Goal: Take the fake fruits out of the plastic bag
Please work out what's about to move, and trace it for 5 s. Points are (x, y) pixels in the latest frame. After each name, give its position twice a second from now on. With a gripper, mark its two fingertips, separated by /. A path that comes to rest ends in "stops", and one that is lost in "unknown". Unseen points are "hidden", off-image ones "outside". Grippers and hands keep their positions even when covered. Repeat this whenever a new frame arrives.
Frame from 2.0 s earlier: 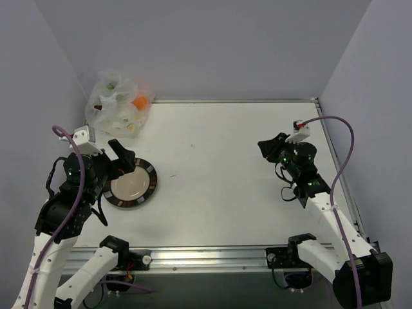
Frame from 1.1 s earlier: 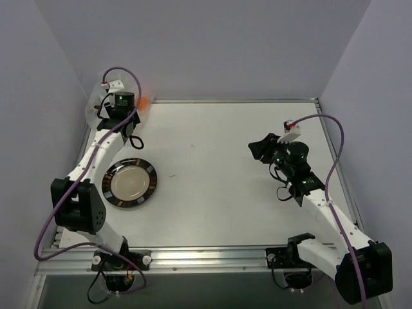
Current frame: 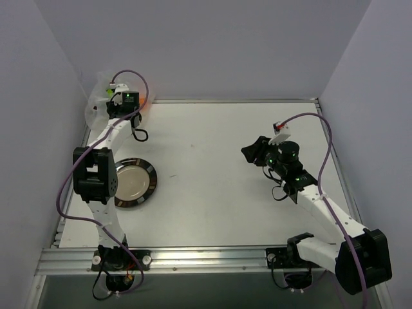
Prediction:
clear plastic bag with lemon prints: (118, 104) (118, 105) (118, 105) (118, 104) (119, 104) (126, 108) (140, 123) (147, 127) (147, 127) (147, 126) (151, 127)
green toy watermelon: (112, 91) (113, 88) hidden hidden hidden (122, 109) hidden hidden (145, 130) (142, 132) hidden
toy orange: (140, 102) (140, 102) (139, 102) (139, 101) (140, 102) (148, 104) (159, 114) stops
robot's left gripper: (115, 120)/(123, 118) (121, 125)/(121, 125) (117, 119)/(121, 118) (116, 119)/(125, 117) (119, 116)/(119, 116) (138, 124)/(138, 124) (151, 137)/(168, 131) (135, 133)/(153, 126) (150, 138)/(150, 138) (134, 151)/(140, 147) (149, 136)/(166, 127)
robot's right gripper: (242, 149)/(248, 150) (241, 152)/(246, 152) (238, 153)/(243, 153) (237, 153)/(242, 153) (234, 155)/(239, 155) (226, 154)/(231, 154) (207, 152)/(219, 151) (192, 141)/(197, 140) (176, 135)/(191, 131) (163, 132)/(174, 128) (172, 136)/(172, 136)

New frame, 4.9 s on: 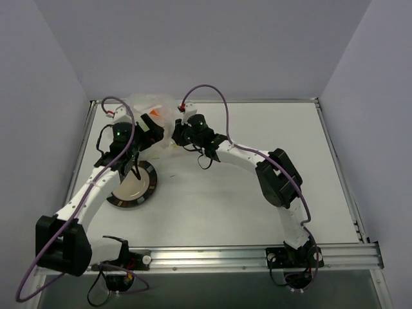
clear plastic bag with lemon prints: (151, 127) (151, 127) (153, 126) (156, 132) (155, 134) (156, 134) (155, 133) (155, 132) (155, 131) (156, 130) (158, 127)
green toy watermelon: hidden hidden (149, 132) (156, 133) (155, 135) (154, 134) hidden hidden hidden hidden (156, 127)
toy orange: (156, 113) (156, 114) (169, 127) (171, 123) (170, 124) (171, 123) (171, 127) (170, 128) (169, 128) (171, 125) (173, 121)
dark red toy fruit: hidden hidden (137, 138) (143, 131) (140, 124) hidden hidden hidden hidden hidden hidden
robot's left gripper: (146, 138)/(163, 129) (156, 131)/(161, 128) (125, 126)/(125, 126) (119, 132)/(119, 132) (104, 133)/(113, 126) (153, 149)/(156, 148) (149, 140)/(166, 136) (144, 135)/(164, 132) (148, 133)/(166, 130) (151, 129)/(166, 126) (148, 129)/(164, 124)
robot's right gripper: (171, 136)/(172, 135) (172, 135)/(172, 135) (181, 134)/(181, 134) (183, 149)/(183, 149) (181, 150)/(181, 150) (180, 147)/(180, 147) (181, 145)/(181, 145) (179, 145)/(179, 145) (177, 147)/(177, 147) (177, 144)/(177, 144) (179, 140)/(179, 140)

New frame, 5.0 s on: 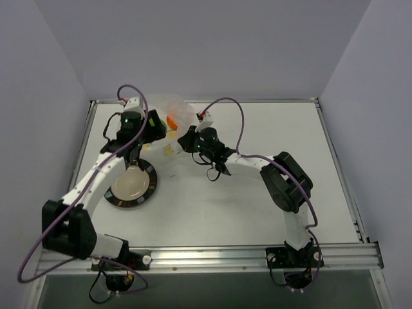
clear plastic bag with lemon prints: (158, 127) (156, 125) (155, 126) (155, 127) (157, 127) (160, 127) (163, 126) (165, 129) (167, 128) (169, 126) (169, 123)
green toy watermelon: (156, 127) (133, 170) (131, 186) (131, 189) (133, 189) (132, 189) (132, 189) hidden hidden hidden (132, 189)
toy orange: (173, 120) (173, 118) (173, 119) (173, 119) (174, 120) (179, 122) (184, 122) hidden hidden hidden (183, 117)
dark red toy fruit: hidden (143, 116) (142, 117) (142, 118) (143, 120) (146, 125) (152, 125) (153, 124) (153, 122) (152, 120) hidden
robot's left gripper: (148, 132)/(164, 127) (121, 177)/(138, 170) (120, 194)/(135, 184) (117, 190)/(136, 177) (133, 172)/(153, 162) (166, 148)/(180, 144) (176, 135)/(184, 133) (177, 125)/(195, 121) (172, 120)/(189, 115) (174, 118)/(187, 113) (177, 121)/(190, 117)
robot's right gripper: (179, 140)/(179, 140) (178, 135)/(178, 135) (180, 140)/(180, 140) (180, 141)/(180, 141) (182, 141)/(182, 141) (188, 140)/(188, 140) (192, 136)/(192, 136) (192, 142)/(192, 142) (192, 146)/(192, 146) (197, 142)/(197, 142) (196, 136)/(196, 136)

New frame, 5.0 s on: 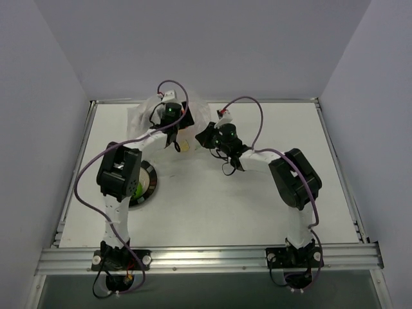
clear plastic bag with lemon prints: (169, 123) (167, 123) (166, 124) (165, 129) stops
toy orange: (183, 117) (187, 128) (157, 157) (123, 169) (114, 179) (116, 178) (114, 180) (113, 181) (113, 182) (112, 182) hidden
robot's left gripper: (177, 120)/(191, 116) (180, 129)/(194, 124) (150, 157)/(165, 156) (110, 176)/(125, 165) (107, 184)/(117, 170) (106, 188)/(118, 171) (103, 176)/(118, 158) (168, 149)/(185, 145) (185, 141)/(185, 141) (163, 126)/(166, 125) (140, 124)/(159, 121)
robot's right gripper: (196, 136)/(196, 136) (191, 135)/(191, 135) (192, 136)/(192, 136) (194, 142)/(194, 142) (193, 145)/(193, 145) (193, 145)/(193, 145) (193, 145)/(193, 145) (192, 149)/(192, 149) stops

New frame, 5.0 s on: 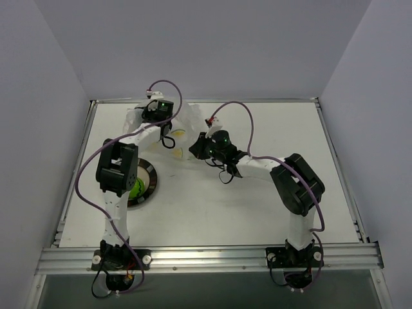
clear plastic bag with lemon prints: (165, 129) (168, 127) (170, 125) (170, 124) (162, 118) (162, 119) (162, 119) (162, 120) (163, 120) (161, 119) (158, 117)
dark red toy fruit: hidden hidden hidden hidden (159, 115) (158, 113) hidden hidden hidden (164, 125) (175, 122)
robot's left gripper: (140, 124)/(159, 121) (146, 120)/(164, 118) (151, 116)/(168, 112) (157, 115)/(168, 111) (157, 115)/(163, 112) (165, 130)/(167, 129) (156, 129)/(172, 122) (152, 121)/(170, 116) (150, 118)/(167, 113) (154, 124)/(169, 120) (172, 121)/(188, 118)
robot's right gripper: (189, 150)/(189, 150) (184, 154)/(184, 154) (180, 157)/(180, 157) (180, 156)/(180, 156) (180, 139)/(180, 139) (184, 137)/(184, 137) (186, 139)/(186, 139) (184, 140)/(184, 140) (182, 140)/(182, 140) (181, 137)/(181, 137) (180, 134)/(180, 134)

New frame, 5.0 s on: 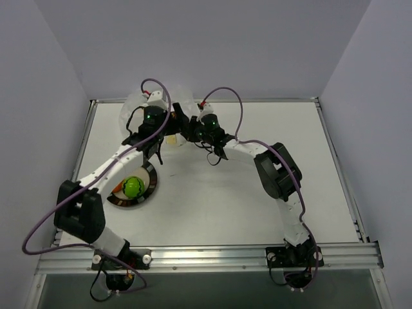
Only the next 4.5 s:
clear plastic bag with lemon prints: (158, 117) (161, 125) (165, 129) stops
dark red toy fruit: (176, 122) (131, 151) (136, 161) (138, 169) stops
robot's left gripper: (172, 122)/(188, 119) (126, 153)/(143, 146) (128, 164)/(144, 157) (129, 169)/(145, 163) (128, 169)/(145, 162) (128, 168)/(146, 160) (127, 167)/(146, 159) (121, 150)/(142, 140) (112, 164)/(135, 163) (116, 172)/(139, 174)
robot's right gripper: (180, 133)/(180, 133) (186, 136)/(186, 136) (191, 145)/(191, 145) (192, 144)/(192, 144) (191, 144)/(192, 144) (190, 145)/(195, 144) (186, 145)/(199, 143) (189, 139)/(207, 137) (219, 114)/(240, 117) (268, 140)/(286, 146)

